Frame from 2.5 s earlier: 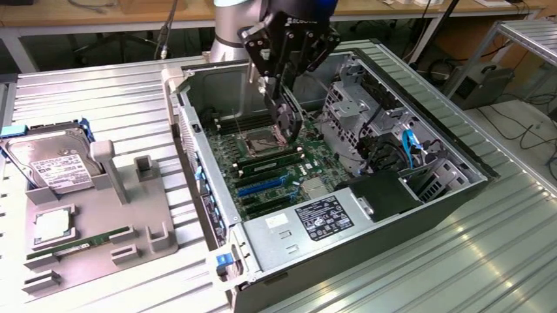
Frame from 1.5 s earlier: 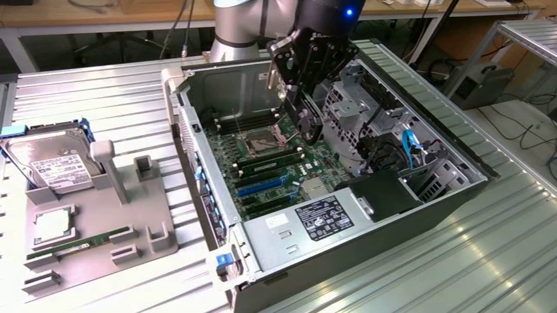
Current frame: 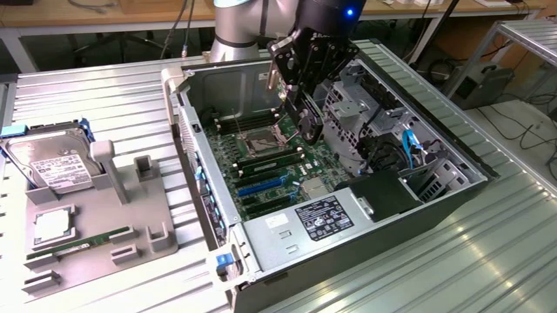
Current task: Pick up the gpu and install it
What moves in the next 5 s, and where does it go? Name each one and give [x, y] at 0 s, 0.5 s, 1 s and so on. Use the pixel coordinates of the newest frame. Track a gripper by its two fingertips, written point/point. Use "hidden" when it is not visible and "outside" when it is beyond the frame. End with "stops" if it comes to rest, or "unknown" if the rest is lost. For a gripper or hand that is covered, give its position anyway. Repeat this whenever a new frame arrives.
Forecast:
graphics card: [298, 109] [297, 108] [295, 108] [294, 107] [293, 107] [293, 107] [292, 108] [291, 110] [290, 112] [289, 114] [289, 116]
gripper: [351, 103]/[342, 103] [351, 103]/[343, 105] [350, 103]/[343, 106] [350, 104]/[343, 107] [349, 104]/[343, 108] [348, 105]/[343, 109] [347, 107]/[343, 111] [346, 108]/[343, 113] [345, 110]/[343, 115] stops

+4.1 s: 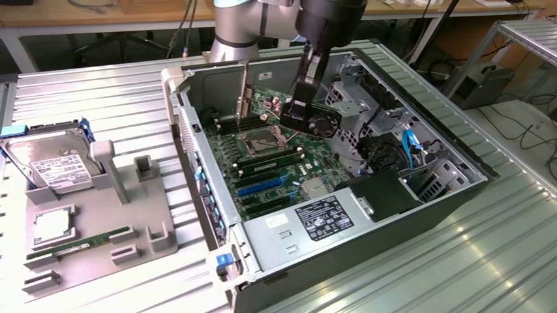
graphics card: [290, 112] [289, 115] [289, 117] [288, 120] [288, 123] [287, 126] [287, 129] [286, 132] [284, 135] [280, 142] [275, 152]
gripper: [345, 110]/[343, 116] [344, 112]/[344, 118] [344, 113]/[344, 119] [343, 115]/[344, 121] [342, 118]/[345, 125] [341, 121]/[345, 127] [340, 123]/[345, 129] [339, 126]/[344, 132] [338, 128]/[342, 135] [317, 146]/[321, 153] [311, 161]/[314, 168]

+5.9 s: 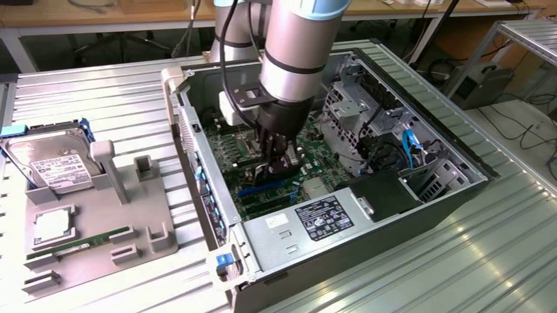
gripper: [308, 168]/[311, 175] [307, 169]/[311, 176] [307, 171]/[310, 178] [307, 171]/[310, 178] [307, 172]/[310, 179] [306, 172]/[310, 179] [306, 170]/[311, 180] [307, 165]/[312, 175] [307, 161]/[312, 170] [306, 162]/[306, 162] [304, 163]/[304, 163]

